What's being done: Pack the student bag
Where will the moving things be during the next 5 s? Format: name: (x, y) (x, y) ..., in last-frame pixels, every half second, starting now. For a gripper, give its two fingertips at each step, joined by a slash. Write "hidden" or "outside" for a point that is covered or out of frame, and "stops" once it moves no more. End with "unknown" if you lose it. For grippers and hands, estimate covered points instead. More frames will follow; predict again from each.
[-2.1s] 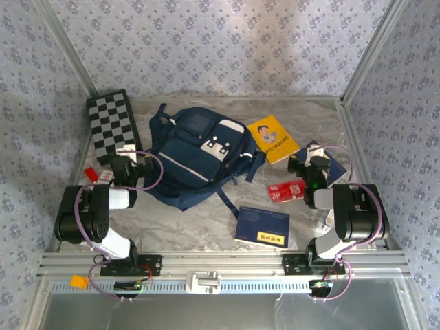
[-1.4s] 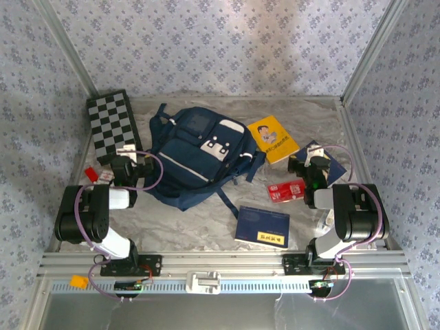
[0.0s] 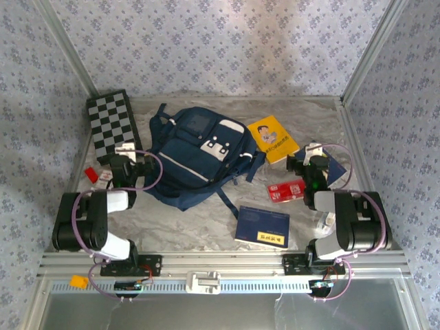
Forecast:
navy blue backpack: (198, 155) (198, 155) (198, 155) (198, 155) (198, 154) (199, 150) stops
left gripper: (153, 162)/(153, 170) (144, 151)/(141, 168) (154, 159)/(144, 176) (177, 182)/(162, 200) (185, 187)/(170, 204) (182, 172)/(170, 186) (182, 164)/(172, 177) (192, 170)/(184, 183) (223, 194)/(219, 204) (230, 192)/(227, 203) (229, 182)/(226, 191)
right gripper: (287, 160)/(287, 168) (296, 153)/(297, 166) (264, 158)/(269, 173) (233, 163)/(241, 175) (230, 163)/(238, 173) (229, 161)/(235, 169) (227, 160)/(232, 167) (228, 162)/(232, 168) (225, 161)/(229, 168) (225, 160)/(229, 167) (226, 157)/(231, 164)

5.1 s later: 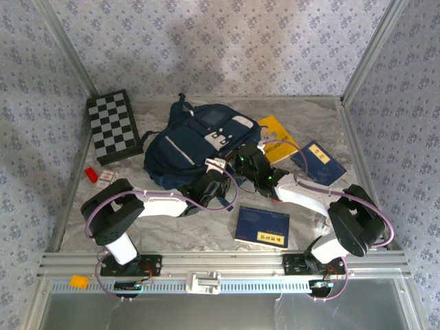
left gripper: (229, 180)/(226, 188) (224, 179)/(222, 186) (221, 179)/(219, 186) (220, 180)/(219, 187) (219, 181)/(219, 188) (217, 180)/(217, 187) (210, 180)/(209, 186) (204, 181)/(203, 187) (208, 190)/(206, 197) (226, 184)/(225, 192) (221, 178)/(220, 185)
right gripper: (227, 157)/(231, 164) (223, 159)/(228, 166) (221, 162)/(225, 169) (218, 164)/(223, 170) (216, 165)/(221, 172) (215, 166)/(220, 173) (216, 165)/(221, 172) stops

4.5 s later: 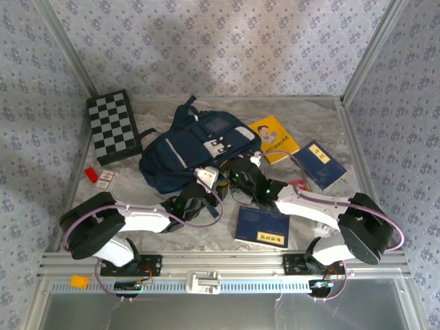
left gripper: (226, 184)/(225, 192) (221, 178)/(220, 185) (213, 176)/(213, 183) (205, 180)/(204, 187) (197, 186)/(196, 192) (196, 187)/(194, 192) (201, 183)/(199, 189) (200, 184)/(199, 190) (196, 187)/(195, 193) (203, 187)/(203, 193) (213, 187)/(212, 193)
right gripper: (221, 166)/(225, 173) (219, 165)/(223, 172) (218, 164)/(222, 171) (223, 161)/(227, 168) (231, 154)/(236, 162) (235, 150)/(243, 162) (224, 157)/(239, 176) (215, 166)/(228, 182) (227, 156)/(235, 165) (232, 158)/(244, 170) (224, 167)/(241, 183)

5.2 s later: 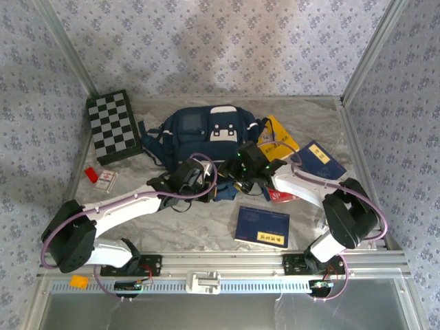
left gripper: (215, 187)/(214, 193) (203, 184)/(202, 191) (190, 180)/(190, 187) (186, 177)/(186, 183) (192, 178)/(192, 184) (188, 178)/(188, 185) (177, 165)/(177, 173) (177, 159)/(175, 170) (189, 162)/(185, 175) (198, 165)/(192, 178) (213, 165)/(207, 177)
right gripper: (219, 170)/(236, 188) (231, 171)/(240, 181) (240, 168)/(245, 174) (234, 165)/(247, 174) (214, 178)/(233, 186) (220, 181)/(229, 186) (221, 181)/(228, 185) (211, 180)/(221, 186) (227, 169)/(239, 178) (215, 174)/(224, 182) (223, 165)/(229, 173)

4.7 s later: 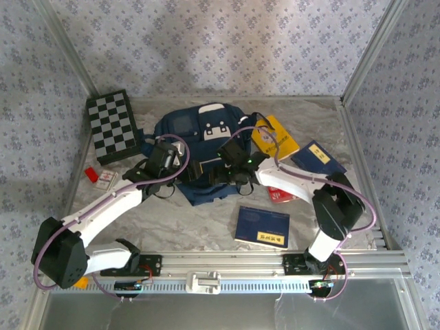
left gripper: (201, 166)/(195, 179) (221, 164)/(215, 176) (240, 161)/(236, 173) (256, 158)/(253, 169) (258, 159)/(255, 169) (262, 158)/(259, 169) (268, 155)/(265, 165) (269, 154)/(265, 164) (270, 150)/(267, 159) (267, 148)/(263, 157) (264, 150)/(261, 159)
right gripper: (210, 175)/(217, 183) (232, 158)/(236, 167) (254, 141)/(255, 150) (271, 131)/(269, 140) (265, 148)/(264, 157) (265, 158)/(265, 167) (273, 155)/(272, 164) (277, 155)/(273, 165) (280, 149)/(276, 159) (280, 142)/(275, 151) (278, 146)/(273, 156)

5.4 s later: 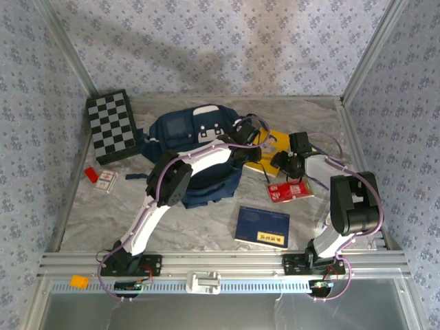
yellow book with cartoon cover: (268, 152) (268, 151) (267, 151) (267, 150) (269, 146) (270, 134) (241, 135) (231, 134) (221, 134) stops
left gripper: (261, 152)/(258, 161) (261, 152)/(258, 161) (261, 152)/(258, 161) (261, 152)/(258, 161) (259, 147)/(255, 157) (239, 133)/(233, 147) (213, 135)/(198, 155) (209, 136)/(196, 153) (204, 136)/(195, 151) (207, 137)/(198, 151) (207, 138)/(203, 146)
right gripper: (276, 155)/(272, 164) (273, 152)/(270, 161) (273, 150)/(270, 157) (276, 149)/(273, 155) (278, 148)/(275, 153) (272, 136)/(271, 142) (250, 137)/(250, 144) (242, 141)/(243, 148) (234, 146)/(235, 152) (238, 141)/(240, 148) (241, 141)/(243, 147)

